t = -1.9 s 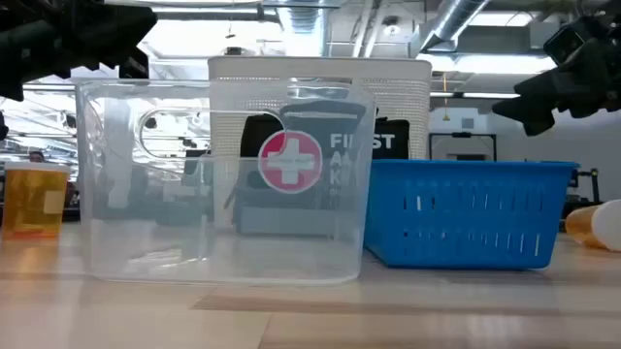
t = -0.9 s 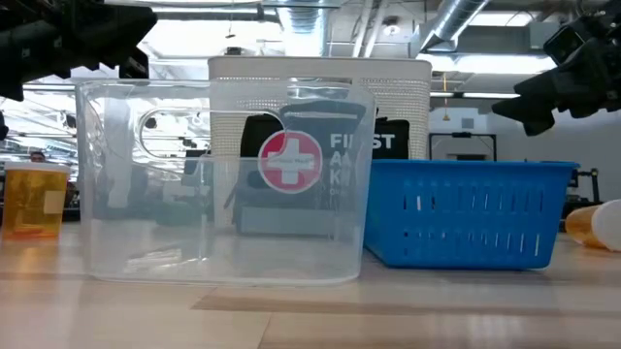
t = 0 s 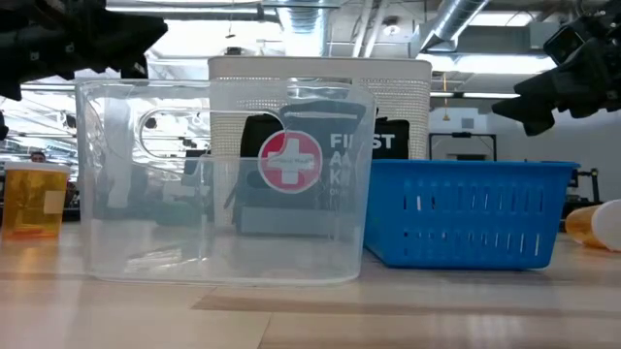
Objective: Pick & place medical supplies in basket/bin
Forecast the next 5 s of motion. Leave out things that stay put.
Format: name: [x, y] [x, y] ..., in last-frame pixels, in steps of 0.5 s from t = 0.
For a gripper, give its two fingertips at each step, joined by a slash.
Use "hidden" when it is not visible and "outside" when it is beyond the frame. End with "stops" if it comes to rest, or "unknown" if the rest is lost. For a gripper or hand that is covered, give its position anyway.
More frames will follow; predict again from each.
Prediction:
robot's left gripper: [165, 24]/[163, 22] outside outside outside outside outside outside outside outside outside outside
robot's right gripper: [512, 93]/[492, 111] [507, 98]/[489, 112] [487, 76]/[478, 93] [491, 19]/[483, 48] [491, 19]/[482, 50] [492, 23]/[485, 54] [494, 19]/[485, 51] outside outside outside outside

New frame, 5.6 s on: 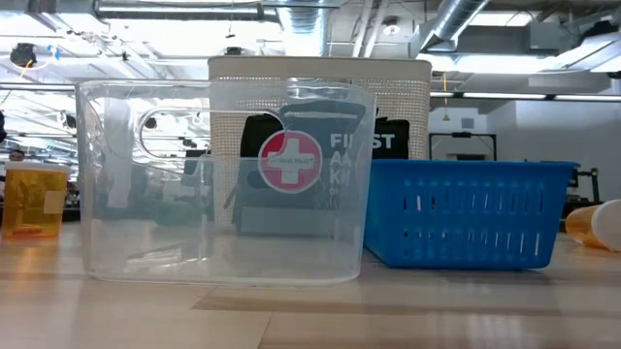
robot's right gripper: outside outside outside [332, 2]/[332, 2] [317, 100]/[317, 100] [325, 75]/[339, 87] [461, 1]/[449, 14] [499, 111]/[476, 111] [478, 163]/[461, 161] [473, 197]/[456, 195] [467, 222]/[451, 219]

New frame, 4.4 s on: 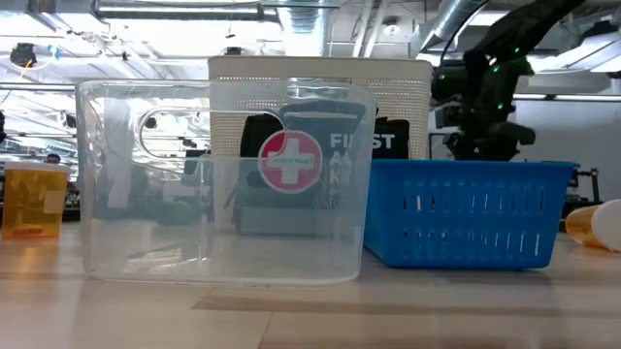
pink bandage roll: hidden hidden hidden [553, 47] [517, 21] hidden hidden [273, 54] [269, 122] [260, 215] [254, 217]
robot's right gripper: [474, 189]/[457, 186] [465, 217]/[449, 214] [469, 221]/[467, 220] [516, 131]/[517, 135] outside outside outside/[239, 6] [260, 85]/[265, 93] [254, 86]/[271, 110] [371, 31]/[379, 59] outside/[508, 2]

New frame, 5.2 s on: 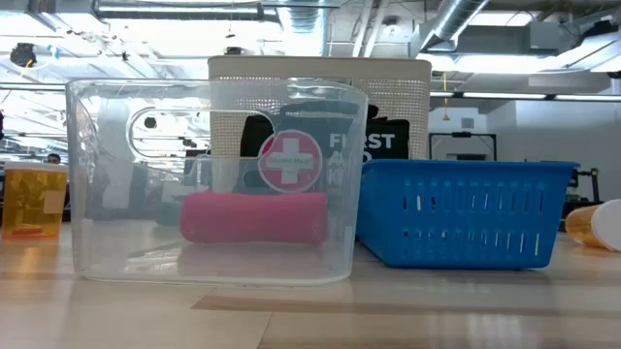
green bandage roll: [177, 213] [177, 213] [177, 213] [177, 213] [175, 204] [172, 189] [117, 97] [97, 17] [247, 82] [265, 150] hidden
robot's left gripper: outside [167, 75]/[190, 56] [150, 157]/[181, 155] [149, 205]/[182, 204] [158, 221]/[183, 222] [153, 189]/[158, 188] [94, 63]/[95, 51] [85, 34]/[71, 12] [262, 103]/[254, 92] [261, 136]/[244, 124] [229, 60]/[202, 26]

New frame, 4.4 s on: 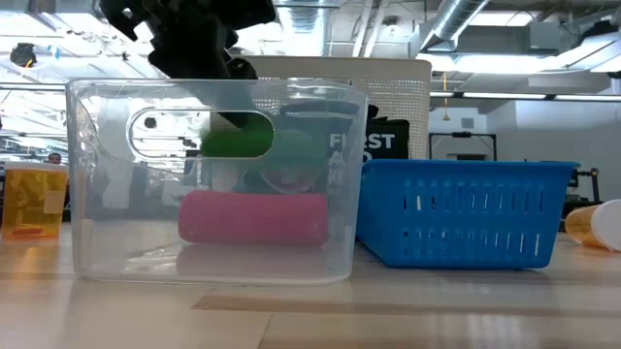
dark blue bandage roll: hidden hidden hidden hidden hidden hidden hidden [193, 63] [213, 95] [214, 182] [210, 220]
robot's left gripper: [260, 135]/[245, 124] [249, 68]/[227, 39] outside outside outside outside outside [234, 67]/[230, 47] [275, 103]/[258, 82] [292, 91]/[260, 46] [123, 65]/[97, 15]

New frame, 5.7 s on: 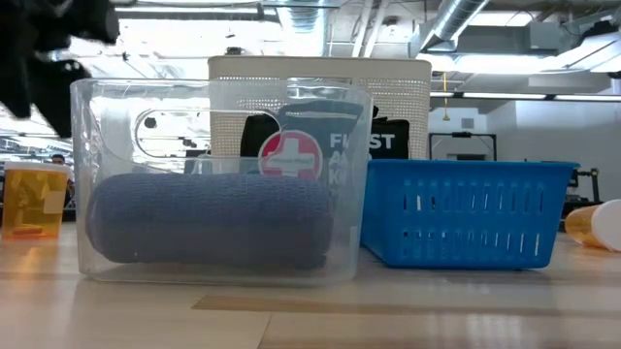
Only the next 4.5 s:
amber pill bottle: [35, 201] [35, 201] [36, 200] [46, 182] [121, 86] [260, 19] [366, 66] [388, 122] [391, 150] [386, 157]
robot's left gripper: [67, 140]/[24, 121] [52, 186]/[4, 175] [53, 190]/[26, 183] [57, 186]/[38, 177] [120, 57]/[95, 13] [258, 20]/outside [362, 69]/[374, 39] [385, 116]/[403, 97] [387, 143]/[404, 127] [384, 146]/[401, 129]

